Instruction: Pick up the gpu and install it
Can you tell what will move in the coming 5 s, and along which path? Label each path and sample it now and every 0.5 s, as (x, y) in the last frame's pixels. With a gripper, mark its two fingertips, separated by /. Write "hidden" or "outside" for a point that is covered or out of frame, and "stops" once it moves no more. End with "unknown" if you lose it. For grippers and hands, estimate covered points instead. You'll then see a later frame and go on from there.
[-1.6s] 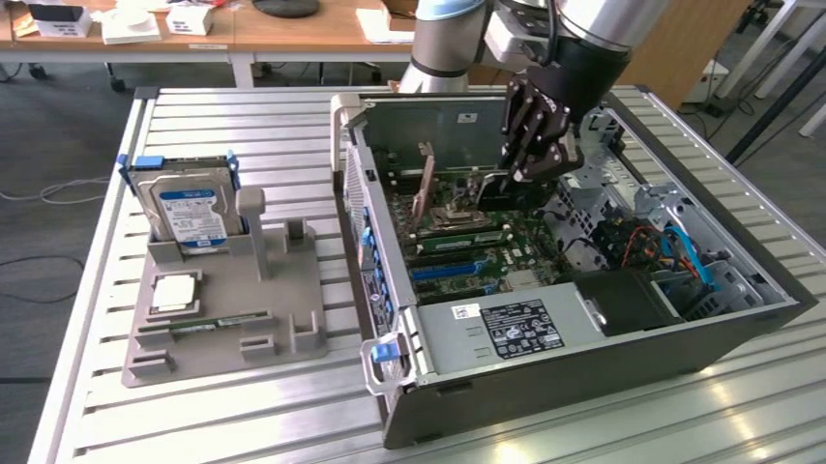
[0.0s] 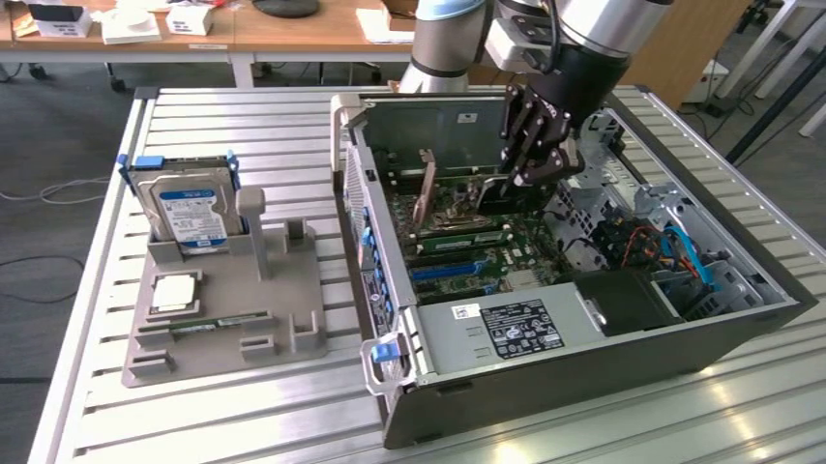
graphics card: (480, 198) (479, 203) (477, 207) (476, 212) (474, 215) (472, 219) (472, 219) (471, 221) (470, 224) stops
black robot gripper: (506, 195)/(503, 187) (504, 200)/(501, 192) (502, 206)/(499, 198) (500, 210)/(498, 203) (499, 214)/(496, 206) (497, 218)/(494, 210) (497, 218)/(494, 210) (496, 220)/(493, 212) (494, 223)/(492, 215) stops

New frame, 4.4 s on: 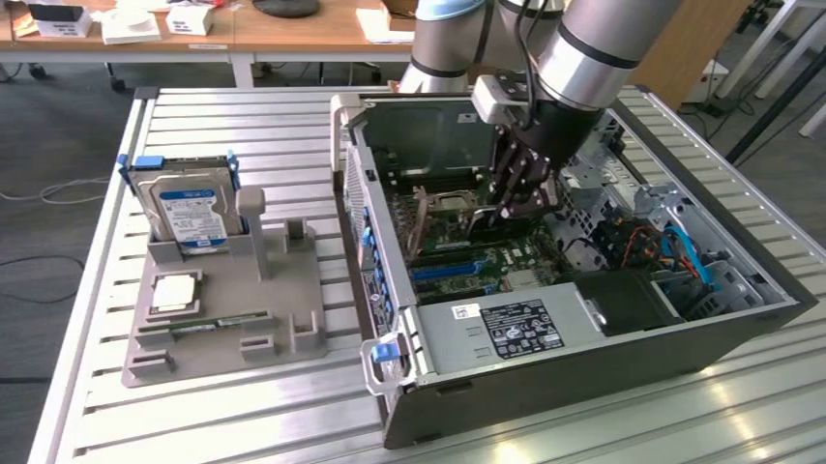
black robot gripper: (493, 226)/(490, 218) (491, 227)/(489, 220) (490, 229)/(487, 222) (488, 231)/(486, 224) (487, 233)/(484, 226) (485, 233)/(483, 226) (483, 235)/(481, 227) (482, 236)/(479, 229) stops

